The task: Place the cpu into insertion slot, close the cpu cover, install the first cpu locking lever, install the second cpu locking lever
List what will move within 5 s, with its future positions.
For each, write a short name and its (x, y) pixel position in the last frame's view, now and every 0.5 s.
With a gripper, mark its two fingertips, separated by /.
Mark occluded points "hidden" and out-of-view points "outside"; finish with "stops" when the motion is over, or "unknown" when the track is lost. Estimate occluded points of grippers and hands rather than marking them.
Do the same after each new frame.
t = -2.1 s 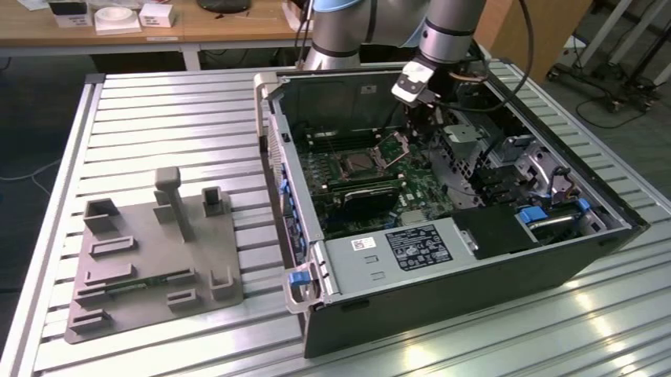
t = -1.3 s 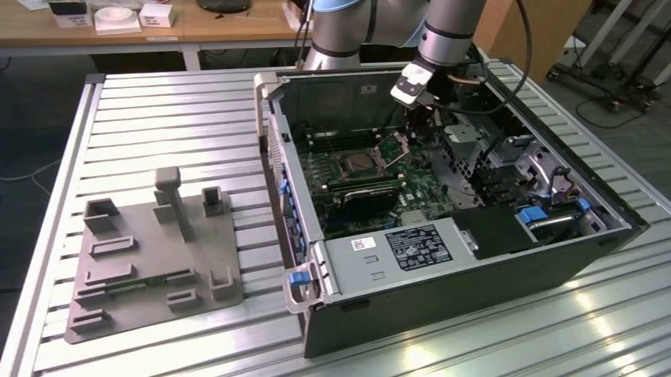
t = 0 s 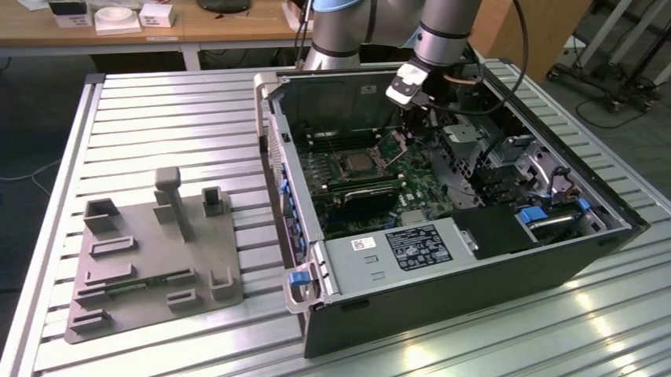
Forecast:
gripper: (406, 146)/(406, 146) (405, 146)/(405, 146) (405, 145)/(405, 145) (403, 145)/(403, 145) (400, 146)/(400, 146) (398, 146)/(398, 146) (397, 146)/(397, 146) (394, 147)/(394, 146) (392, 147)/(392, 147) (389, 147)/(389, 147) (386, 148)/(386, 148)

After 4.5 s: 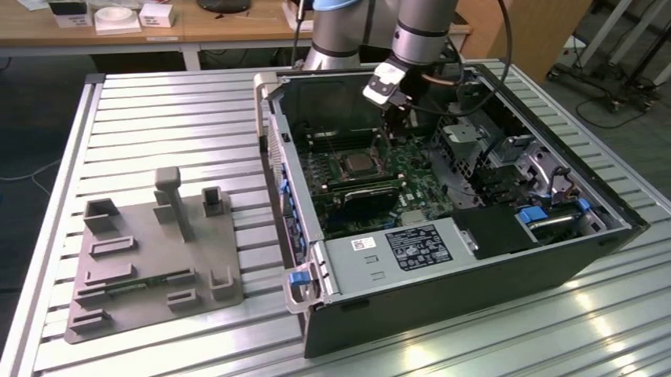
metal CPU socket cover: (381, 148) (378, 148) (376, 148) (374, 148) (371, 149) (369, 150) (366, 152) (363, 155) (361, 158) stops
gripper: (389, 147)/(389, 147) (386, 148)/(386, 148) (382, 148)/(382, 148) (380, 149)/(380, 149) (374, 151)/(374, 151) (368, 153)/(368, 153) (362, 155)/(362, 155) (355, 157)/(355, 157) (350, 158)/(350, 158) stops

